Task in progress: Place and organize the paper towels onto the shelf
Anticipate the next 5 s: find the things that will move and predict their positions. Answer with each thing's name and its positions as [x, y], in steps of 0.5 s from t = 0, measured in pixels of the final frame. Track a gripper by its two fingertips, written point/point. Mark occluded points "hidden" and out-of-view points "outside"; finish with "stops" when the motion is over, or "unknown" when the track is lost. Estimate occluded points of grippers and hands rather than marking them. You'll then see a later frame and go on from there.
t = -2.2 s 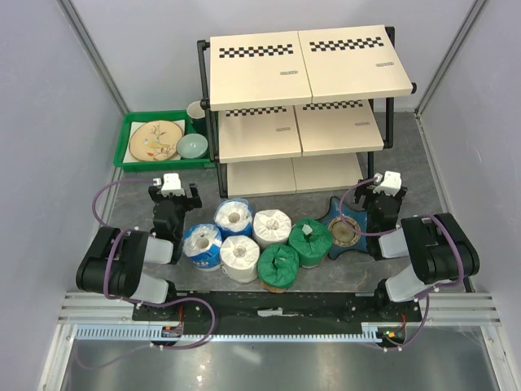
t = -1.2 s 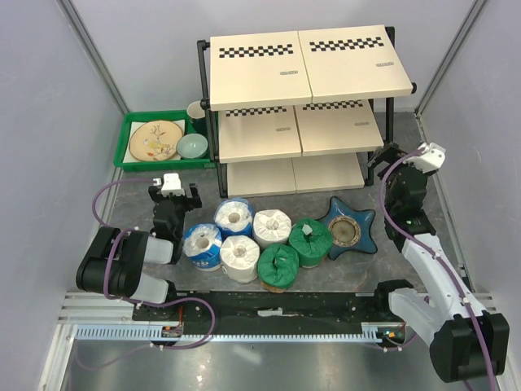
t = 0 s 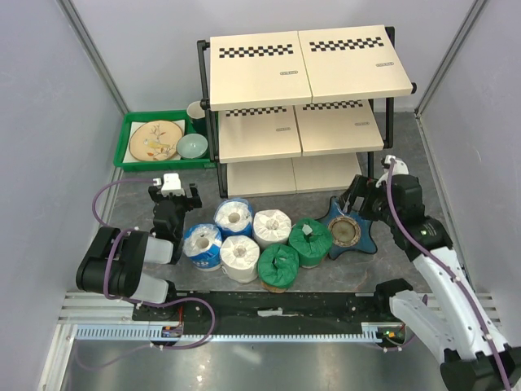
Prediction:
green-wrapped paper roll with white tag: [310, 243] [310, 243] [310, 243] [309, 242] [309, 241] [333, 186] [364, 118] [361, 76] [354, 51] [353, 45] [358, 47]
robot's right gripper: [337, 199]/[363, 204] [327, 226]/[351, 227] [310, 237]/[334, 237] [315, 234]/[334, 237] [311, 234]/[324, 235] [334, 192]/[346, 193] [376, 118]/[390, 121] [367, 77]/[383, 81] [368, 43]/[385, 48] [370, 40]/[385, 44] [369, 44]/[384, 48]

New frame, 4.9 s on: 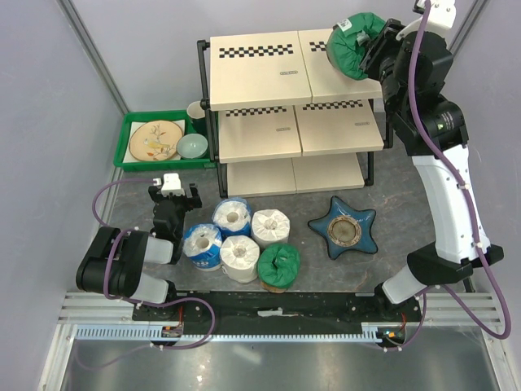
green-wrapped paper roll with white tag: [358, 46] [356, 49] [354, 45] [351, 39] [351, 34] stops
green-wrapped paper roll: [278, 267] [278, 267] [278, 267] [278, 267] [278, 267] [278, 267] [278, 267] [278, 267] [281, 266] [282, 226] [293, 118]
robot's right gripper: [371, 43]/[386, 47] [369, 47]/[384, 52] [364, 42]/[391, 51] [367, 28]/[397, 38] [344, 56]/[372, 57] [287, 202]/[304, 198] [279, 248]/[298, 242] [279, 259]/[298, 253] [283, 262]/[294, 258] [287, 232]/[298, 229] [322, 109]/[336, 108]

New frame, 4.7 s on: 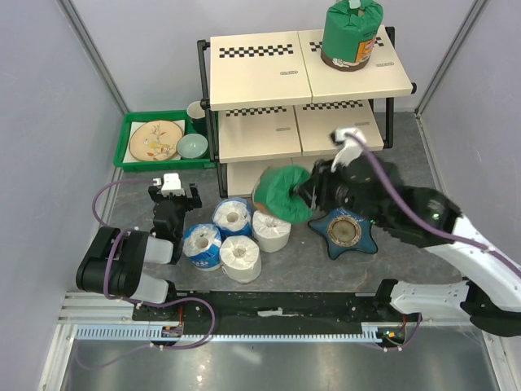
green-wrapped paper roll: [283, 194] [299, 73] [296, 57] [290, 49] [287, 52] [284, 52] [282, 45] [283, 42] [289, 33] stops
robot's right gripper: [296, 189]/[307, 186] [313, 74]/[330, 73] [297, 57]/[313, 55] [299, 48]/[314, 47] [294, 51]/[312, 50] [288, 45]/[320, 44] [286, 35]/[321, 35] [286, 28]/[322, 27] [295, 23]/[333, 23] outside/[445, 19] [425, 9]/[452, 32]

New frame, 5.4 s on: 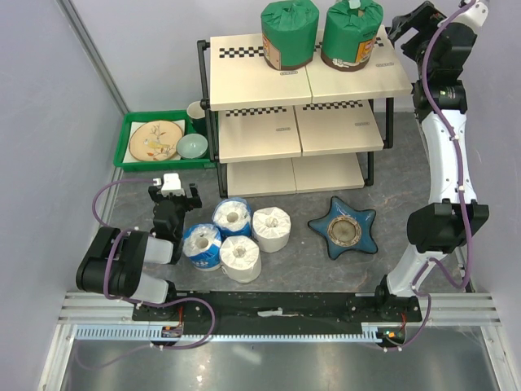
green-wrapped paper roll with white tag: [351, 34] [344, 34] [336, 33] stops
robot's right gripper: [397, 19]/[422, 36] [381, 16]/[407, 29] [363, 16]/[390, 26] [416, 41]/[444, 60] [405, 130]/[432, 139] [338, 206]/[357, 211] [314, 221]/[333, 224] [281, 242]/[304, 240] [280, 221]/[305, 221] [268, 208]/[295, 206] [271, 213]/[298, 210]

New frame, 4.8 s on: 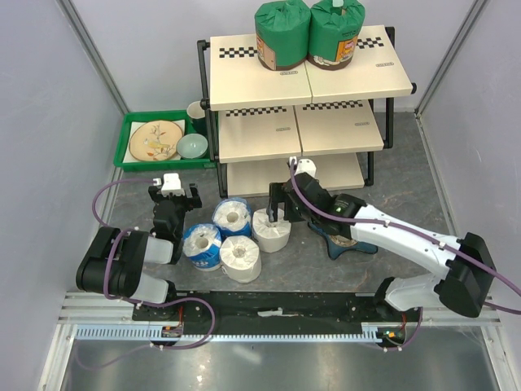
white-wrapped paper roll: [271, 230] [271, 230] [271, 230] [272, 230] [275, 227] [289, 179] [324, 143] [331, 127] [317, 126] [301, 127] [288, 127]
robot's right gripper: [269, 210]/[296, 207] [273, 218]/[300, 214] [277, 222]/[301, 218] [277, 222]/[294, 219] [281, 221]/[288, 220] [299, 169]/[308, 169] [345, 137]/[355, 138] [346, 122]/[356, 123] [333, 120]/[342, 122] [311, 122]/[320, 123] [302, 121]/[311, 122]

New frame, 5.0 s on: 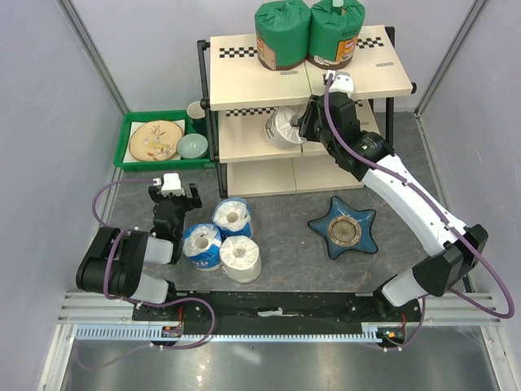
white-wrapped paper roll: [240, 259] [240, 259] [240, 259] [240, 259] [240, 259] [240, 259] [240, 259] [241, 260] [253, 252] [300, 184] [329, 144]
robot's right gripper: [302, 121]/[311, 122] [293, 119]/[308, 121] [291, 115]/[310, 118] [299, 113]/[322, 116] [259, 174]/[281, 166] [251, 246]/[273, 234] [242, 251]/[263, 240] [240, 254]/[259, 244] [256, 245]/[263, 241] [313, 178]/[322, 177] [340, 139]/[349, 139]

